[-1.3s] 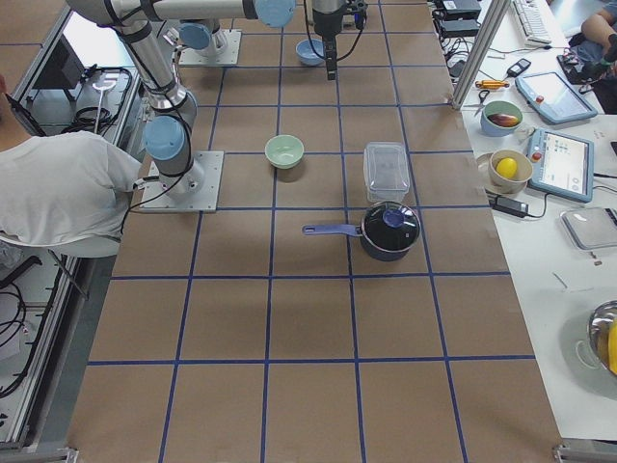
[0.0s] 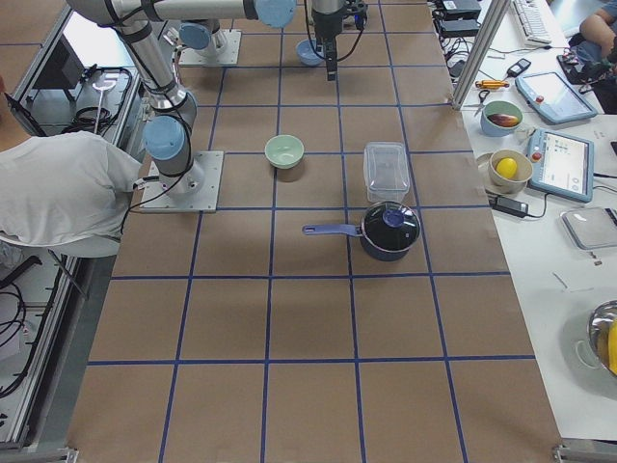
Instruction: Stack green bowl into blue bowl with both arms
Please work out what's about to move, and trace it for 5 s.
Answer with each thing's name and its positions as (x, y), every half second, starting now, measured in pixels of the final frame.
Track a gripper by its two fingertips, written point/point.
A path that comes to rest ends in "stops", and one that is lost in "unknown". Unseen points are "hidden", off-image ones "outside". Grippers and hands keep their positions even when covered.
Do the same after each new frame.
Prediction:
blue bowl: (311, 53) (311, 53) (316, 54) (324, 57) (329, 76) (332, 84) (335, 91) stops
left gripper: (319, 41)/(323, 38) (317, 55)/(320, 53) (321, 61)/(324, 59) (331, 61)/(334, 59) (339, 72)/(341, 71) (345, 64)/(349, 64) (351, 53)/(355, 54) outside outside outside outside
right gripper: (332, 79)/(332, 75) (332, 79)/(332, 75) (332, 79)/(332, 75) (332, 79)/(332, 75) (333, 82)/(333, 78) (332, 81)/(332, 77) (332, 80)/(332, 76) (332, 86)/(332, 82) (319, 110)/(320, 106) (301, 141)/(302, 135) (283, 171)/(284, 164)

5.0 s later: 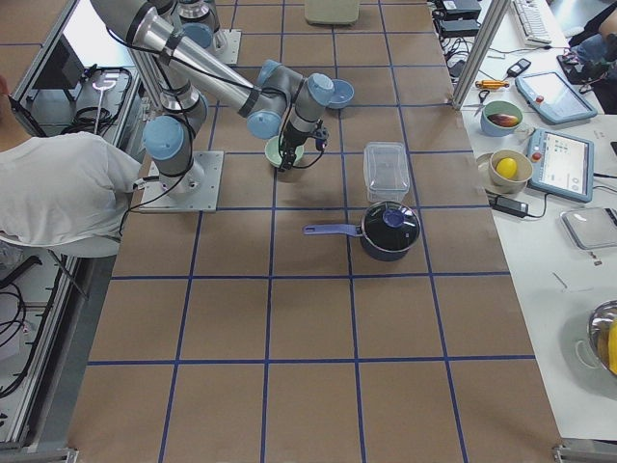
green bowl: (284, 151) (287, 151) (289, 151) (308, 127) (328, 100) (348, 74) (341, 84) (336, 92) stops
right gripper: (282, 171)/(284, 164) (286, 169)/(287, 164) (289, 167)/(290, 163) (308, 142)/(309, 138) (328, 116)/(329, 112) (348, 90)/(349, 86) (349, 96)/(348, 91) (350, 96)/(349, 92) (349, 85)/(348, 80) (337, 79)/(337, 75) (326, 74)/(327, 71)

